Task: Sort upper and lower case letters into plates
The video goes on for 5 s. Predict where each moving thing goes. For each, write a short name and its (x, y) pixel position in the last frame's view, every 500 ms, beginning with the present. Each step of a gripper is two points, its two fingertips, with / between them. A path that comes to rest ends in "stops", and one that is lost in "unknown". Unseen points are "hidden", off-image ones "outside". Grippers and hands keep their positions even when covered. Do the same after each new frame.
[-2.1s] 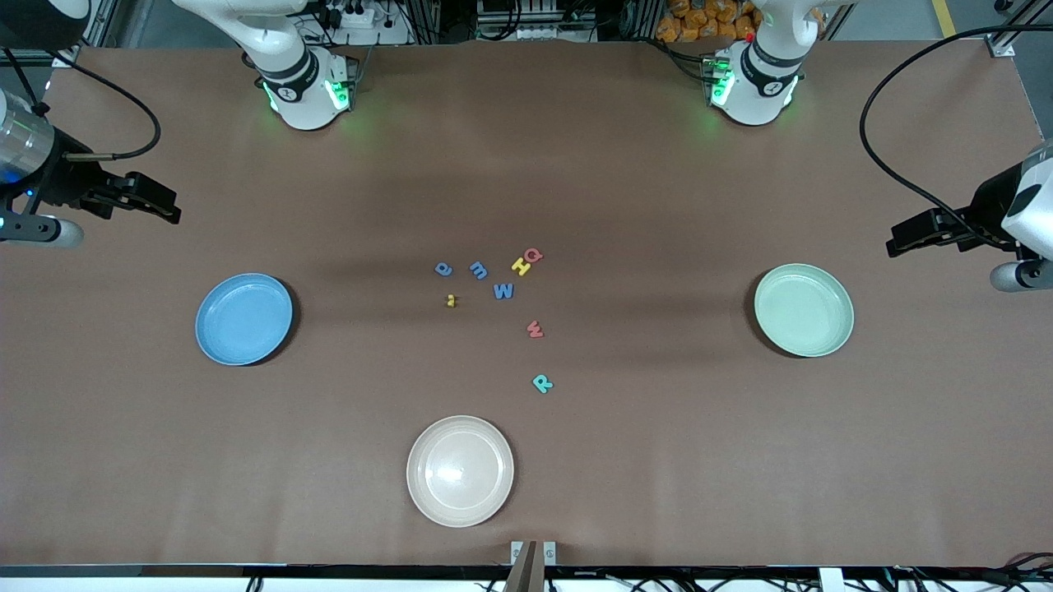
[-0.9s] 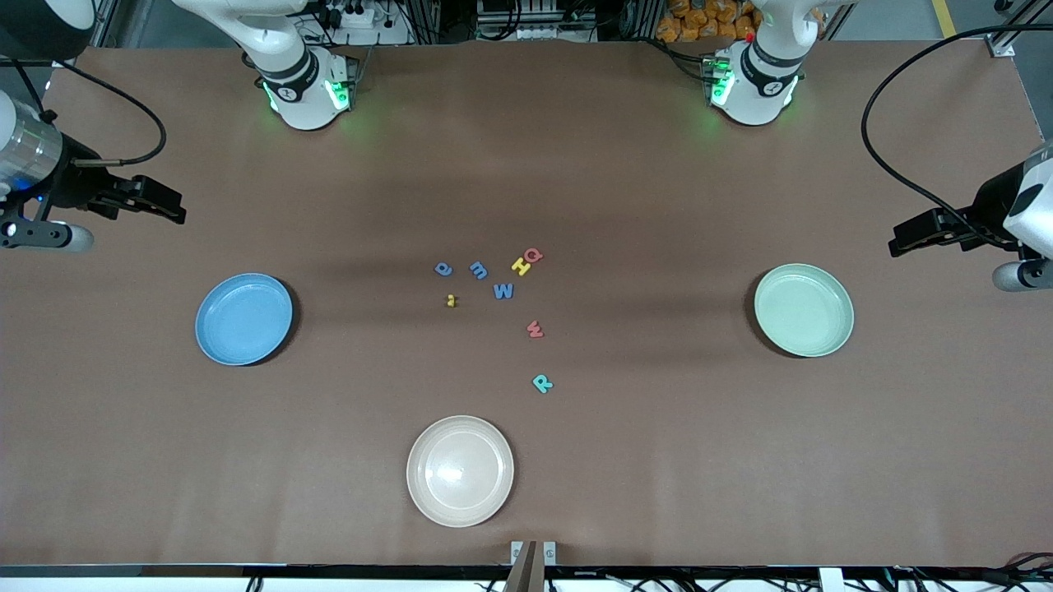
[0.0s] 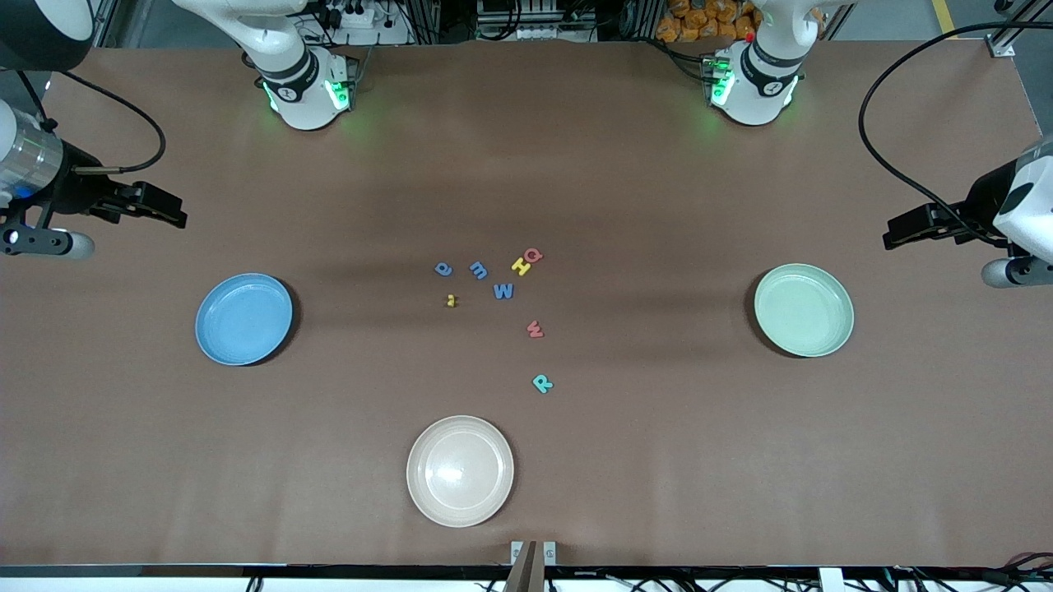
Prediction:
robot's left gripper: (887, 244)/(951, 238) (886, 244)/(950, 238) (883, 243)/(948, 238) (882, 243)/(947, 238) (879, 240)/(943, 235) (860, 220)/(923, 221) (814, 211)/(877, 215) (800, 212)/(861, 215) (763, 197)/(821, 204) (702, 195)/(757, 208) (667, 204)/(719, 220)
robot's right gripper: (123, 218)/(183, 222) (148, 254)/(205, 257) (247, 306)/(301, 310) (356, 309)/(406, 313) (394, 317)/(440, 322) (418, 310)/(461, 315) (431, 301)/(473, 305) (429, 303)/(470, 308) (438, 303)/(464, 307) (448, 305)/(456, 306) (449, 306)/(454, 306)

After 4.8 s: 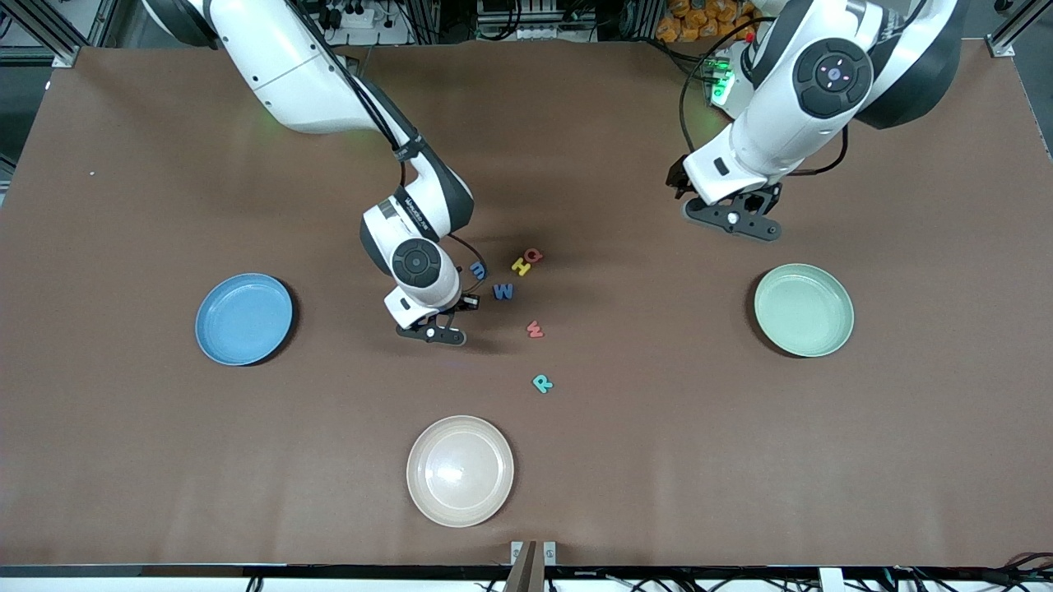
yellow letter u: hidden hidden hidden (240, 316) (247, 321) (260, 330) hidden hidden hidden hidden hidden
robot's left gripper: (678, 197)/(731, 212) (635, 204)/(684, 224) (587, 210)/(633, 232) (541, 206)/(584, 226) (520, 220)/(560, 237) (515, 242)/(552, 261) (509, 236)/(543, 257) (513, 245)/(547, 265) stops
robot's right gripper: (449, 306)/(454, 306) (439, 312)/(443, 313) (371, 316)/(375, 317) (281, 319)/(286, 320) (228, 318)/(233, 319) (221, 318)/(249, 320) (232, 318)/(272, 320) (235, 317)/(275, 320) (236, 317)/(276, 320) (239, 316)/(279, 320) (273, 312)/(313, 320)

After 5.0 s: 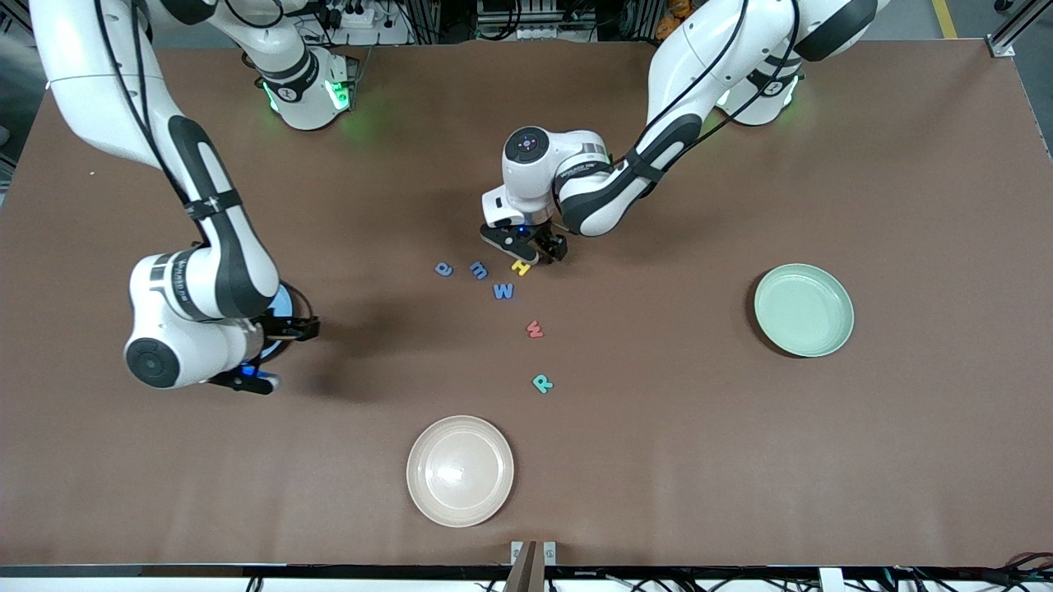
robot's left gripper: (516, 241)/(549, 259) (523, 249)/(537, 257) (523, 250)/(535, 256) (532, 259)/(545, 265) (577, 275)/(592, 278) (696, 303)/(713, 306) (759, 306)/(777, 307) (803, 313)/(819, 312) (801, 314)/(832, 314) (787, 312)/(833, 314) (736, 300)/(785, 296)
robot's right gripper: (275, 312)/(314, 320) (312, 294)/(354, 307) (349, 277)/(390, 290) (370, 269)/(410, 279) (405, 266)/(447, 269) (415, 266)/(456, 267) (419, 268)/(459, 268) (421, 270)/(459, 271) (423, 269)/(459, 271) (430, 270)/(452, 271) (433, 271)/(450, 271)

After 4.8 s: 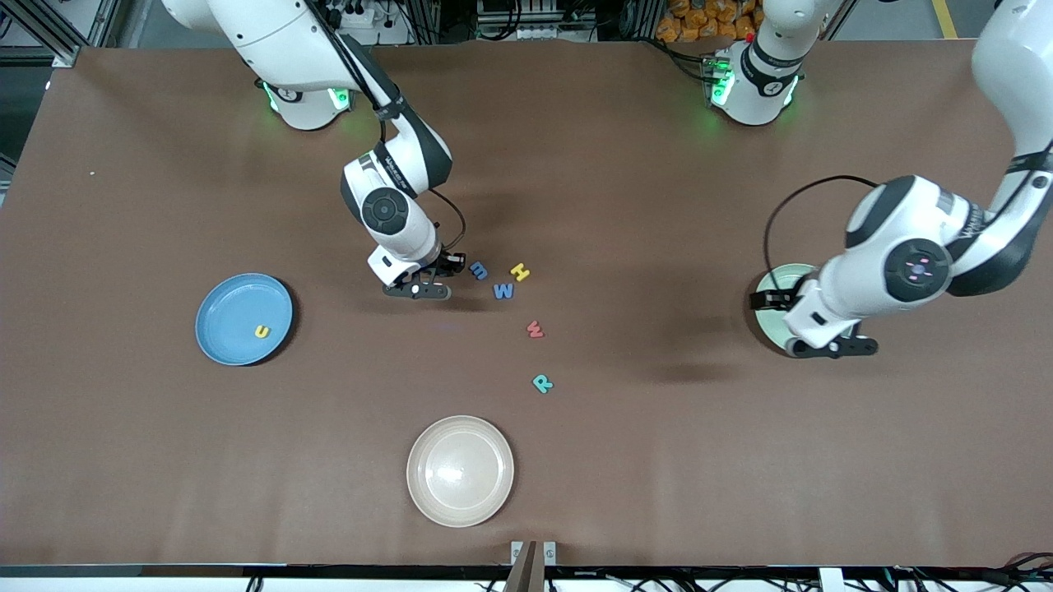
robot's left gripper: (761, 306)/(810, 304) (688, 292)/(738, 287) (646, 279)/(696, 270) (560, 231)/(609, 230) (518, 233)/(559, 248) (498, 242)/(533, 265) (497, 257)/(527, 280) (505, 266)/(535, 289) stops
robot's right gripper: (433, 271)/(450, 271) (430, 269)/(447, 270) (367, 289)/(385, 290) (244, 302)/(262, 301) (230, 302)/(247, 301) (214, 304)/(255, 300) (225, 303)/(266, 302) (242, 300)/(282, 304) (262, 298)/(302, 304) stops

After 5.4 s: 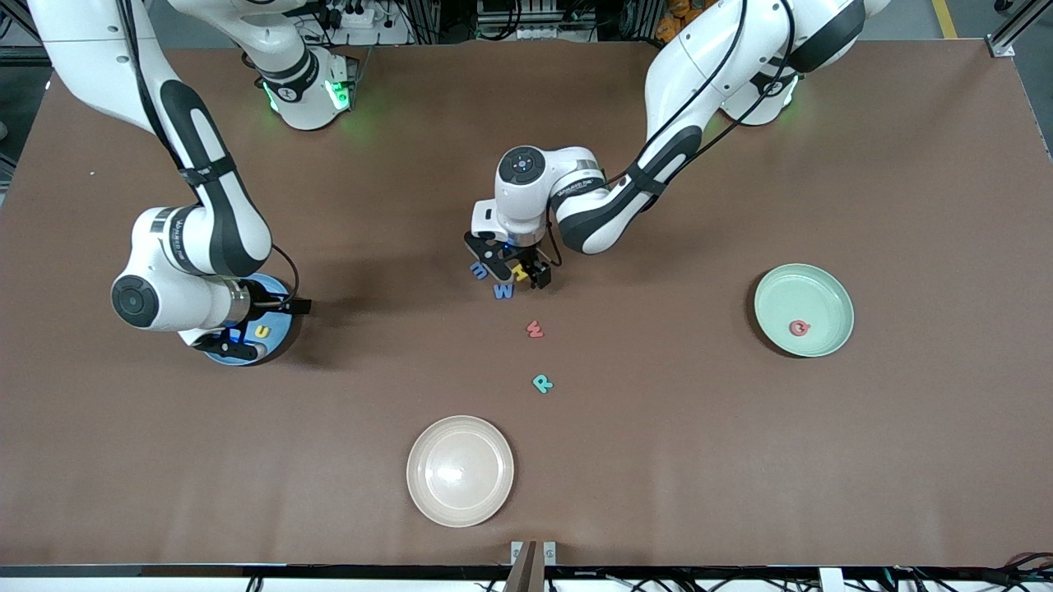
yellow letter H: (520, 271) (518, 271) (518, 273) (518, 275) (518, 276) hidden hidden hidden hidden (783, 312) hidden
robot's left gripper: (506, 256)/(533, 284) (504, 253)/(530, 280) (506, 257)/(526, 279) (509, 265)/(518, 274) (516, 276)/(526, 286) (568, 284)/(581, 292) (682, 300)/(698, 306) (767, 321)/(784, 324) (804, 317)/(820, 318) (800, 315)/(830, 315) (783, 316)/(830, 318)
robot's right gripper: (268, 296)/(307, 304) (268, 296)/(307, 304) (268, 296)/(307, 304) (268, 296)/(307, 304) (287, 293)/(327, 302) (339, 280)/(379, 293) (405, 265)/(443, 283) (441, 260)/(473, 285) (457, 259)/(484, 285) (464, 255)/(491, 278) (470, 262)/(488, 278)

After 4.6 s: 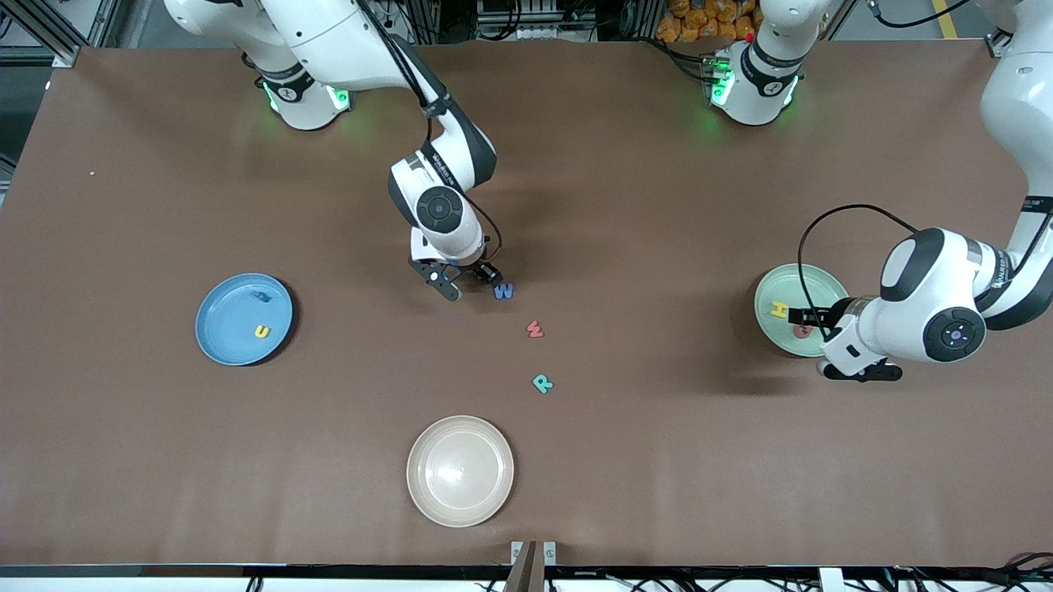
robot's left gripper: (796, 315)/(835, 315) (777, 317)/(823, 320) (731, 316)/(779, 315) (678, 307)/(724, 294) (625, 292)/(670, 275) (617, 292)/(665, 284) (567, 293)/(613, 287) (553, 298)/(599, 299) (504, 289)/(549, 288) (488, 294)/(530, 291) (482, 288)/(522, 281)
robot's right gripper: (464, 255)/(490, 278) (473, 264)/(487, 277) (471, 265)/(483, 277) (427, 279)/(441, 291) (292, 298)/(309, 306) (236, 300)/(254, 304) (228, 299)/(263, 307) stops

